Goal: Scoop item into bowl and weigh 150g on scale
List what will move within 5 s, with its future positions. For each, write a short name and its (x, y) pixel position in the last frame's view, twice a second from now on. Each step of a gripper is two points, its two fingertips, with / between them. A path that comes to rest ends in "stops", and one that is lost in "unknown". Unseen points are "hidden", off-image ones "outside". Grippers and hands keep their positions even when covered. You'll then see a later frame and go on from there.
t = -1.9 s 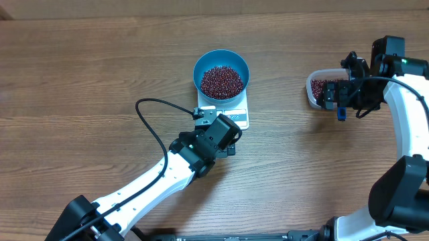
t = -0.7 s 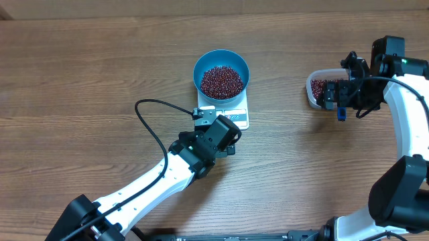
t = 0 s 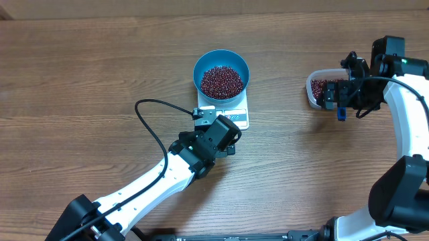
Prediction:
robot's left gripper: (193, 138)/(225, 135) (194, 136)/(226, 134) (194, 137)/(226, 134) (194, 137)/(226, 135) (194, 137)/(226, 135) (194, 137)/(226, 134) (199, 130)/(231, 128) (194, 128)/(226, 124) (194, 127)/(226, 123) (171, 121)/(206, 116) (146, 139)/(177, 132)

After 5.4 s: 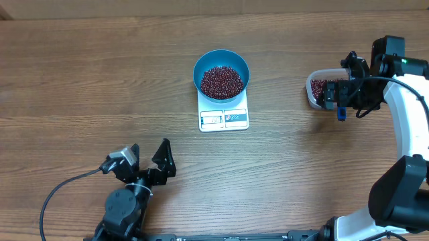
robot's left gripper: (138, 145)/(167, 140) (135, 145)/(166, 144) (127, 144)/(161, 144) (116, 145)/(151, 142) stops

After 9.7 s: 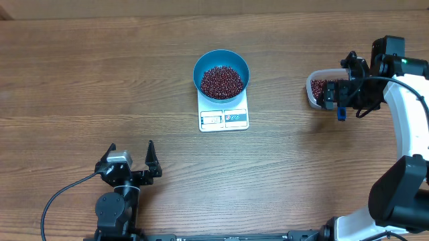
robot's right gripper: (319, 103)/(349, 103) (319, 102)/(349, 102) (319, 102)/(349, 102) (319, 102)/(349, 102) (319, 102)/(349, 102) (319, 102)/(349, 102) (319, 101)/(350, 101) (318, 73)/(349, 69) (315, 52)/(351, 37) (301, 88)/(336, 67) (292, 127)/(328, 106)

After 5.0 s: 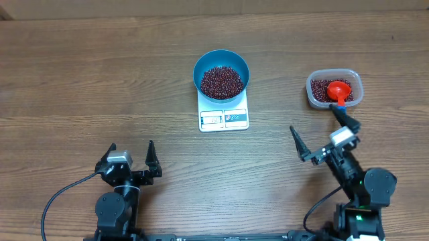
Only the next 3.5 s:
robot's right gripper: (292, 127)/(328, 106) (290, 140)/(325, 121) (296, 136)/(331, 124) (301, 138)/(336, 131) (304, 137)/(339, 132) (308, 135)/(344, 133) stops

